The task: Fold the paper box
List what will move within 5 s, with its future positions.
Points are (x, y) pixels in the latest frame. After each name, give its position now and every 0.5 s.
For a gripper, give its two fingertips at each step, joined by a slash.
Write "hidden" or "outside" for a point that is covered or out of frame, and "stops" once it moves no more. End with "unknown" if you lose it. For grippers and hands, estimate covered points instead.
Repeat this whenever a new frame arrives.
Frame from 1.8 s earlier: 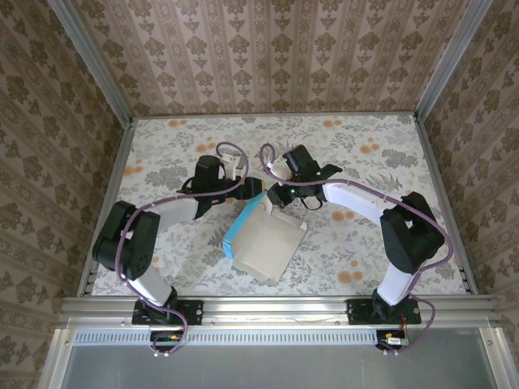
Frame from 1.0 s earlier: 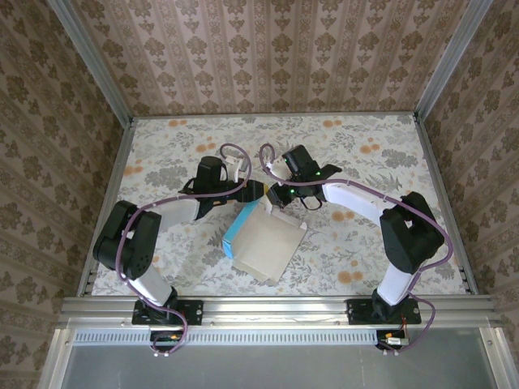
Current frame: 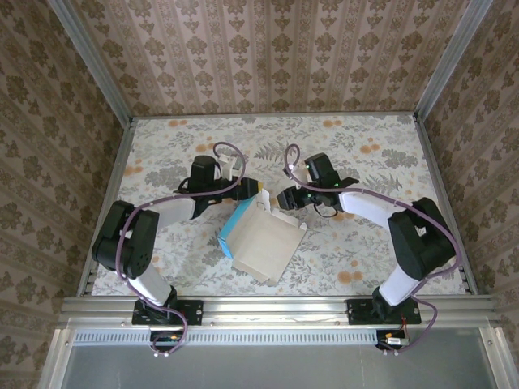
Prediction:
robot's right gripper: (277, 201)/(283, 198) (264, 202)/(270, 199) (267, 205)/(274, 201) (277, 200)/(285, 196) (272, 198)/(280, 195) (271, 201)/(279, 198) (263, 204)/(271, 200) (255, 204)/(263, 200) (258, 199)/(260, 197) (257, 200)/(265, 195) (269, 219)/(284, 211)

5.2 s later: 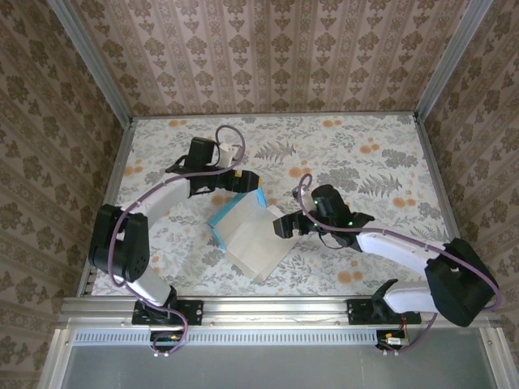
blue cardboard box: (253, 234) (253, 234) (253, 234) (253, 234) (256, 235) (262, 235) (264, 233) (267, 232) (269, 231) (273, 232) (285, 227)
robot's left gripper: (244, 180)/(260, 183) (250, 183)/(263, 185) (252, 185)/(262, 188) (252, 185)/(262, 187) (254, 186)/(264, 188) (255, 186)/(262, 187) (249, 189)/(256, 189) (247, 189)/(253, 188) (246, 189)/(253, 188) (241, 195)/(251, 193) (252, 174)/(261, 179)
robot's right gripper: (274, 224)/(294, 215) (285, 224)/(304, 218) (288, 224)/(307, 219) (288, 225)/(308, 220) (288, 225)/(308, 220) (288, 225)/(308, 220) (300, 217)/(322, 216) (309, 220)/(324, 224) (305, 220)/(312, 223) (308, 214)/(308, 215) (310, 199)/(310, 198)

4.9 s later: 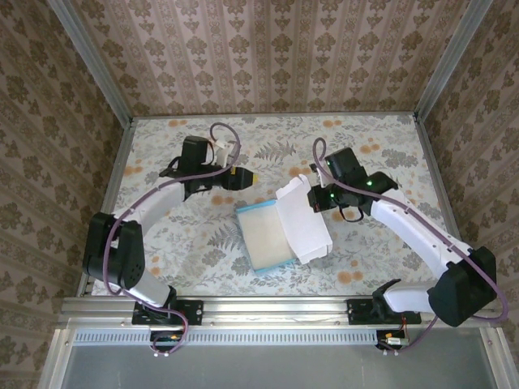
blue cardboard box: (285, 226) (289, 229) (292, 232) (292, 233) (293, 233) (293, 233) (292, 233) (287, 233) (285, 233) (286, 222) (287, 210)
robot's left gripper: (247, 176)/(256, 179) (267, 175)/(272, 184) (269, 182)/(270, 190) (275, 186)/(276, 195) (276, 191)/(277, 193) (277, 194)/(277, 194) (270, 195)/(270, 195) (263, 193)/(263, 194) (262, 193)/(262, 193) (262, 193)/(262, 193) (261, 183)/(261, 183)
robot's right gripper: (310, 200)/(311, 200) (301, 197)/(301, 197) (296, 197)/(297, 197) (296, 197)/(296, 197) (296, 197)/(297, 197) (294, 200)/(302, 192) (325, 200)/(343, 196) (325, 211)/(339, 210) (323, 225)/(331, 224) (321, 224)/(323, 224) (325, 200)/(326, 200)

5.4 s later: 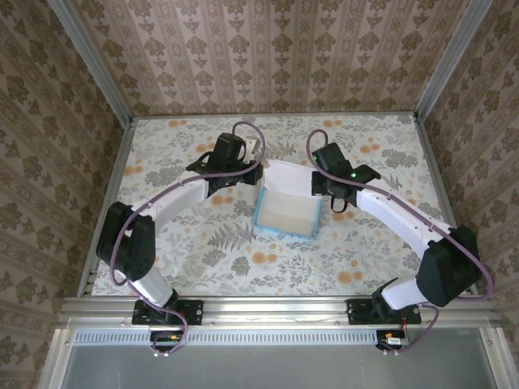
blue cardboard box: (289, 199) (290, 198) (294, 204) (297, 211) (298, 215) (298, 217) stops
robot's left gripper: (261, 171)/(261, 171) (262, 174)/(262, 174) (266, 185)/(266, 185) (268, 196)/(269, 196) (267, 210)/(267, 210) (267, 214)/(267, 214) (265, 212)/(266, 212) (256, 211)/(275, 222) (247, 204)/(265, 212) (260, 220)/(273, 223) (262, 224)/(274, 225)
robot's right gripper: (322, 182)/(323, 182) (322, 173)/(323, 173) (325, 185)/(326, 185) (328, 195)/(329, 196) (325, 205)/(329, 205) (316, 214)/(335, 213) (315, 220)/(340, 217) (311, 200)/(325, 201) (308, 218)/(318, 217) (308, 223)/(316, 223) (307, 226)/(314, 225)

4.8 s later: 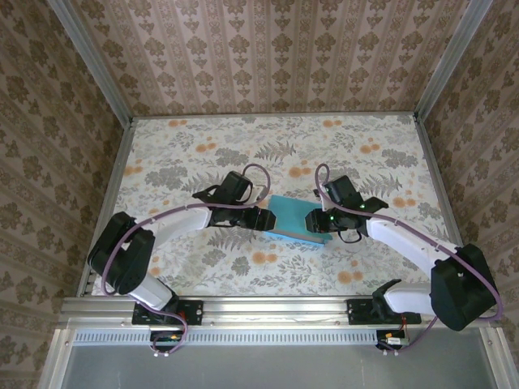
robot's left gripper: (262, 223)/(274, 225) (261, 220)/(273, 224) (263, 219)/(276, 223) (270, 220)/(278, 223) (275, 220)/(283, 222) (273, 221)/(281, 223) (276, 217)/(285, 219) (277, 220)/(287, 223) (265, 215)/(284, 218) (270, 216)/(289, 220) (271, 220)/(290, 224)
robot's right gripper: (307, 224)/(315, 224) (307, 226)/(313, 225) (307, 227)/(313, 226) (307, 228)/(313, 227) (308, 230)/(313, 230) (308, 231)/(313, 230) (307, 235)/(312, 235) (309, 228)/(316, 228) (313, 235)/(335, 241) (314, 234)/(335, 241) (318, 232)/(339, 240)

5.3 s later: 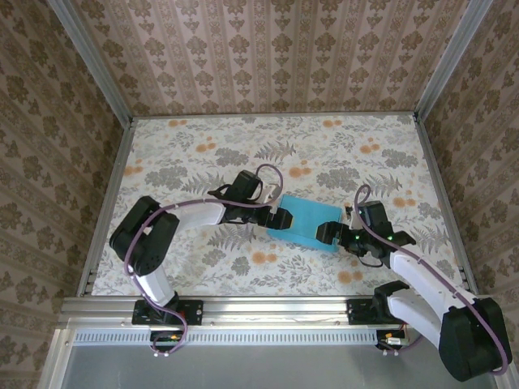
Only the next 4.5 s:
blue cardboard box: (305, 222) (305, 222) (305, 219) (304, 213) stops
robot's left gripper: (272, 219)/(291, 224) (274, 222)/(293, 226) (275, 216)/(291, 217) (271, 206)/(287, 208) (267, 204)/(284, 202) (265, 202)/(283, 200) (257, 194)/(269, 199) (260, 195)/(267, 201) stops
robot's right gripper: (318, 234)/(339, 243) (316, 234)/(337, 242) (316, 229)/(336, 236) (317, 208)/(338, 215) (315, 206)/(335, 215) (315, 205)/(335, 215) (328, 208)/(344, 211) (334, 208)/(347, 209) (335, 208)/(343, 208) (336, 209)/(340, 209)

